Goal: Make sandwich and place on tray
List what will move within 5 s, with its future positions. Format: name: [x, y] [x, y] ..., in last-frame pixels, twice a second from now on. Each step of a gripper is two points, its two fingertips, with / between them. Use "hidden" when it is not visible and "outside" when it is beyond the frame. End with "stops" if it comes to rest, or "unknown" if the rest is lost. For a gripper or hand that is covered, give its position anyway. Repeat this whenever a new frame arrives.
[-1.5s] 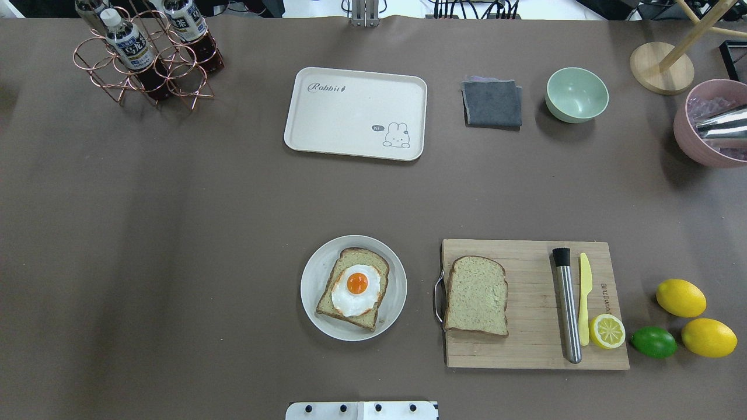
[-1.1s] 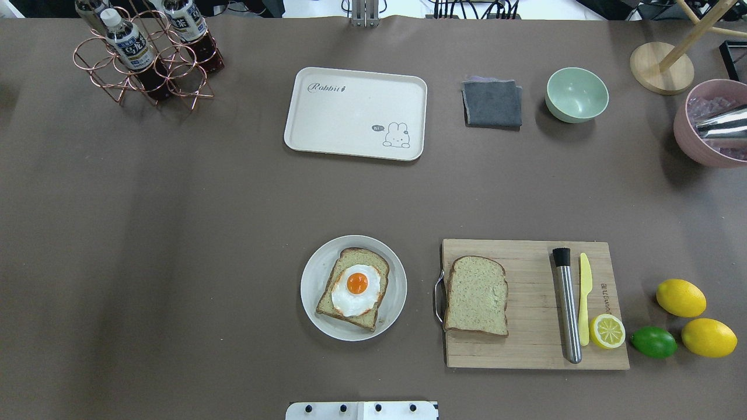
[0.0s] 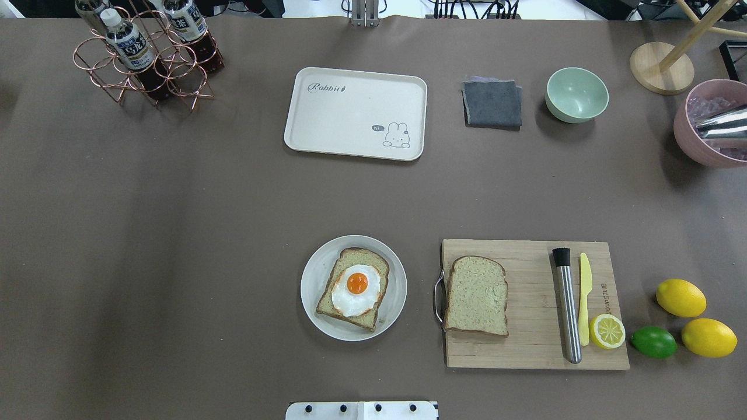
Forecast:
robot's left gripper: outside outside outside outside outside outside/[30, 104] [87, 103]/[125, 109] [177, 142]/[218, 149] [210, 152]/[251, 160] [218, 155]/[258, 164] [221, 157]/[262, 166]
robot's right gripper: outside outside outside outside outside [718, 143]/outside [588, 155]/[635, 156] [517, 195]/[561, 202] [499, 250]/[539, 259] [487, 282]/[522, 288] [486, 289]/[513, 294]

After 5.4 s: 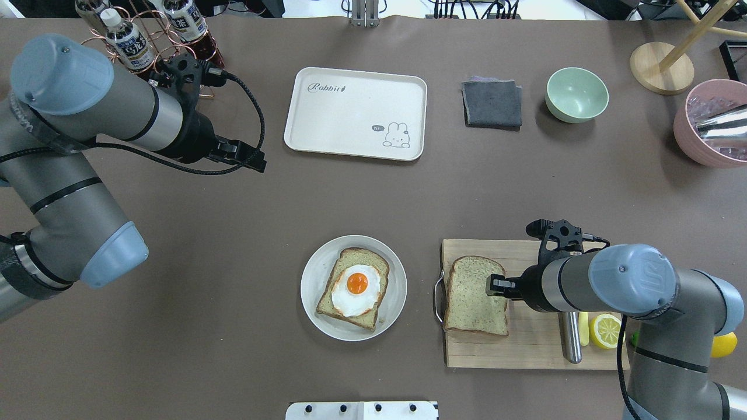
plain bread slice: [477, 296] [476, 288] [472, 267] [422, 256] [375, 261] [355, 277] [350, 283] stops
robot's left gripper: [221, 156]/[263, 166] [222, 157]/[263, 166] [222, 156]/[263, 166] [223, 155]/[264, 165] [224, 155]/[265, 165] [224, 155]/[265, 165] [225, 156]/[266, 166] [225, 155]/[266, 165] [228, 154]/[269, 164] [230, 155]/[271, 164] [244, 172]/[286, 180]
robot's right gripper: [490, 291]/[503, 293] [497, 278]/[498, 279] [484, 251]/[486, 252] [444, 235]/[446, 235] [393, 255]/[395, 256] [370, 280]/[371, 280] [371, 279]/[373, 280] [369, 274]/[371, 275] [375, 276]/[376, 276] [371, 259]/[401, 266] [448, 207]/[489, 218]

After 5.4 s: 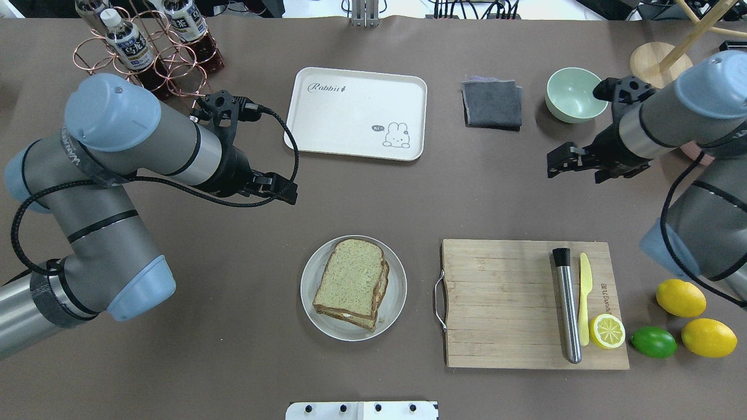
plain bread slice: [350, 281] [350, 281] [350, 281] [350, 281] [350, 281] [350, 281] [351, 281] [352, 281] [354, 281] [356, 252] [345, 176]
round white plate: [354, 288] [354, 288] [354, 288] [354, 288] [354, 288] [354, 288] [354, 288] [356, 288] [357, 288] [358, 258] [348, 189]
bread slice with fried egg: [354, 289] [354, 289] [354, 289] [354, 289] [354, 289] [354, 289] [354, 289] [356, 289] [357, 289] [358, 260] [347, 190]
robot's left gripper: [252, 192]/[294, 200] [260, 215]/[301, 224] [262, 248]/[303, 256] [278, 259]/[310, 265] [295, 264]/[308, 267] [301, 270]/[315, 274] [304, 277]/[316, 280] [306, 277]/[315, 279] [313, 272]/[314, 273] [307, 229]/[308, 229] [300, 161]/[302, 161]
robot's right gripper: [549, 173]/[592, 178] [709, 152]/outside outside outside outside outside outside outside outside outside outside

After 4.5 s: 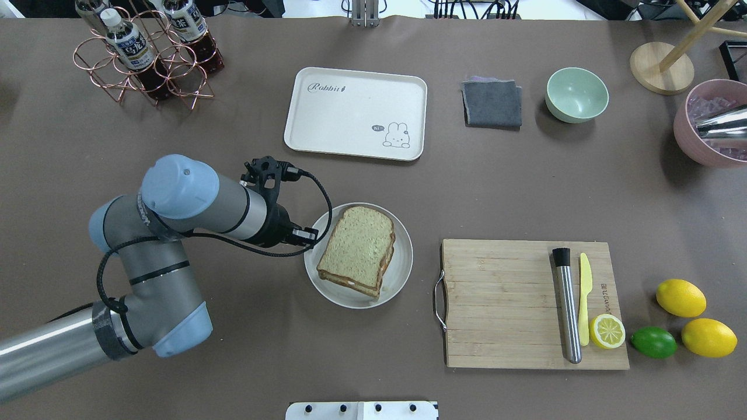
plain bread slice: [356, 250] [345, 175] [355, 119] [361, 96] stops
round white plate: [358, 255] [348, 188] [359, 130] [363, 107] stops
bread slice with fried egg: [358, 258] [348, 189] [357, 133] [362, 111] stops
robot's left gripper: [307, 228]/[308, 228] [301, 159]/[302, 159] [311, 113]/[312, 113] [318, 99]/[319, 99] [321, 99]/[322, 98] [307, 97]/[334, 94] [281, 99]/[318, 95] [220, 120]/[259, 117] [86, 134]/[129, 138] outside outside

